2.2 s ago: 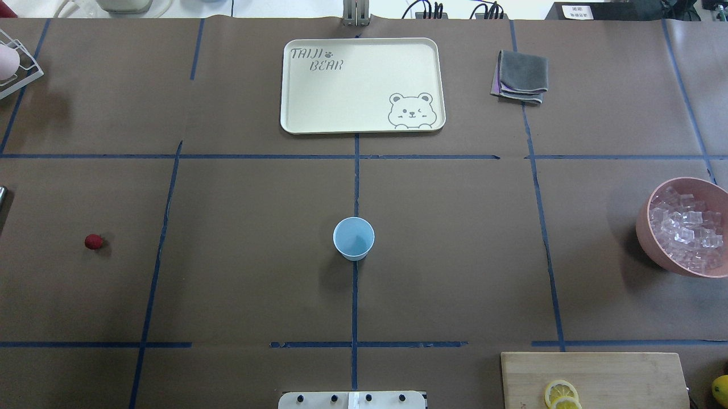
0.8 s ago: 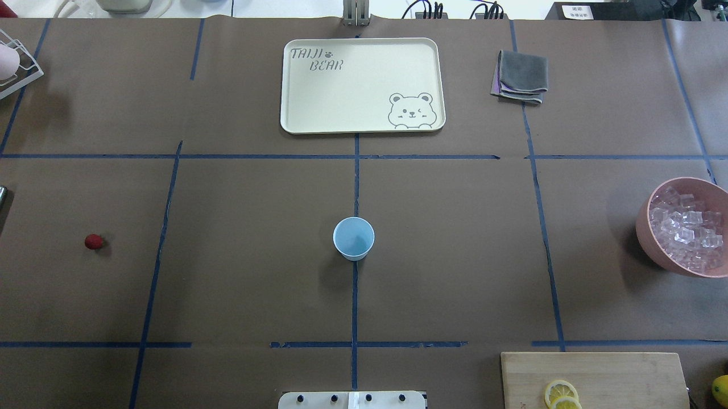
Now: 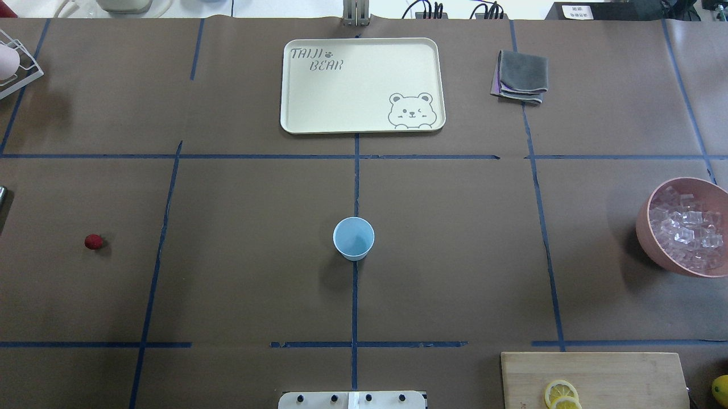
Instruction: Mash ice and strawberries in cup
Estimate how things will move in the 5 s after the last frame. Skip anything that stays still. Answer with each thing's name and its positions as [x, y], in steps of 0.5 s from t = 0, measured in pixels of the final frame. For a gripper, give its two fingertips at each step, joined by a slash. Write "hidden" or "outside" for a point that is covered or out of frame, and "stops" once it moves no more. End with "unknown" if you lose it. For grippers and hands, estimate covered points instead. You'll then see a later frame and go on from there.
clear ice cube: [686, 220] [686, 220] [686, 220] [686, 220] [686, 220] [685, 215] [668, 187] [579, 176] [453, 190] [374, 207] [347, 226]
robot's right gripper: outside [698, 200]/outside [675, 210]/[715, 209] [672, 216]/[711, 215] [678, 220]/[703, 219] [683, 219]/[696, 218] [673, 184]/[685, 183] [577, 167]/[589, 169] [442, 190]/[454, 194] [362, 211]/[374, 217] [349, 230]/[362, 235]

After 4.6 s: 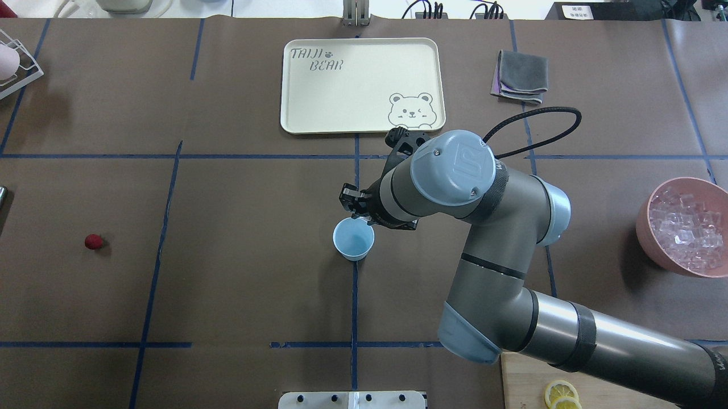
clear ice cube: [354, 211] [346, 231] [346, 245] stops
robot's right gripper: [356, 216]/[368, 221] [348, 232]/[360, 237] [339, 228]/[368, 239] [401, 189]/[437, 205] [546, 172]/[584, 183] [652, 203]/[691, 202] [682, 226]/[720, 209] [703, 234]/outside [718, 239]/outside [705, 246]/outside [705, 253]/outside

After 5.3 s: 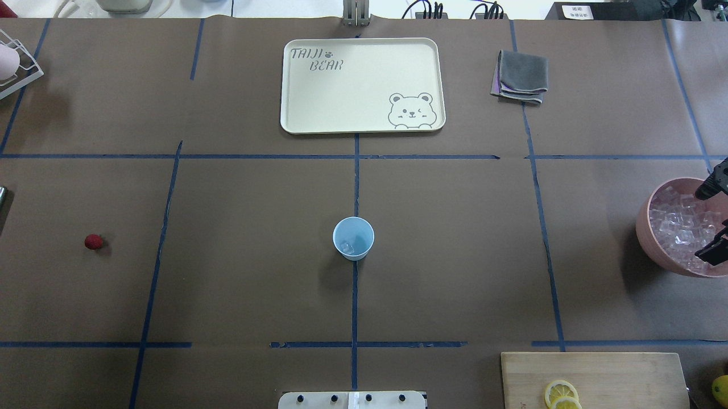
clear ice cube: [708, 247] [706, 245] [706, 241] [707, 230] [645, 212] [539, 197] [408, 214] [345, 231] [349, 235] stops
robot's right gripper: [703, 256]/outside [705, 252]/[722, 233] [707, 245]/[713, 237] [711, 233]/[718, 225] [678, 212]/[686, 206] [529, 197]/[539, 194] [405, 215]/[416, 215] [349, 234]/[360, 234] [336, 235]/[357, 236] [364, 210]/[402, 215] [515, 203]/[554, 209]

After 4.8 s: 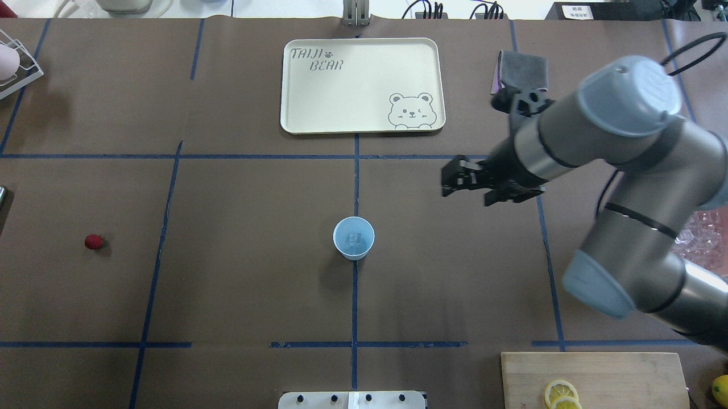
clear ice cube: [684, 236] [684, 236] [684, 236] [684, 236] [684, 236] [684, 236] [683, 237] [680, 239] [665, 223] [578, 198] [443, 213]
robot's right gripper: [441, 194]/[480, 202] [601, 218]/[643, 222] [681, 231]/outside [684, 231]/outside [671, 233]/[716, 238] [668, 237]/[708, 241] [667, 241]/[703, 244] [673, 241]/[689, 242] [660, 223]/[676, 223] [564, 196]/[579, 199] [429, 210]/[444, 215]

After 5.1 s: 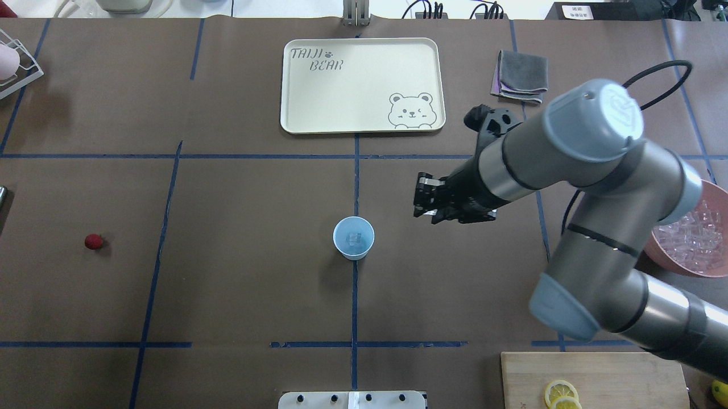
clear ice cube: [427, 215] [398, 224] [370, 233] [347, 240] stops
robot's left gripper: outside outside outside outside outside outside/[0, 199] [43, 229]/[86, 234] [58, 239]/[100, 245] [71, 236]/[112, 242] stops
robot's right gripper: [415, 213]/[430, 219] [353, 225]/[368, 231] [343, 226]/[363, 234] [337, 217]/[381, 233] [473, 181]/[516, 199] [607, 172]/[651, 183] [640, 171]/[684, 181] stops

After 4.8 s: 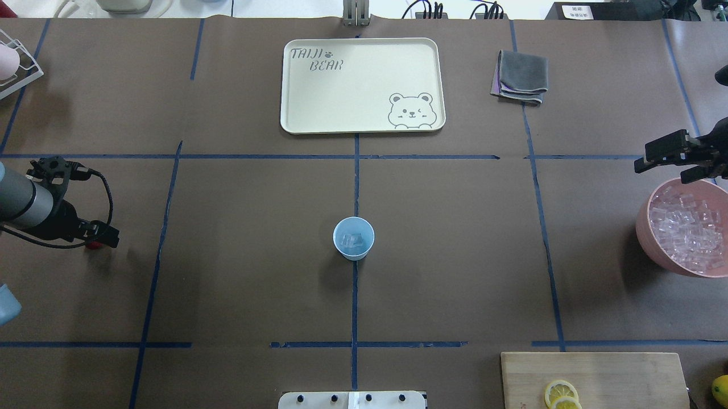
red strawberry: [94, 242] [94, 242] [98, 240] [155, 216] [221, 210] [280, 219] [340, 228] [356, 237] stops
robot's left gripper: [75, 238]/[115, 244] [77, 238]/[116, 243] [94, 240]/[109, 242] [145, 216]/[158, 217] [262, 202]/[276, 199] [342, 223]/[356, 219] [348, 231]/[362, 227] [342, 228]/[361, 223] [326, 222]/[358, 212] [233, 192]/[265, 188] [83, 163]/[112, 166]

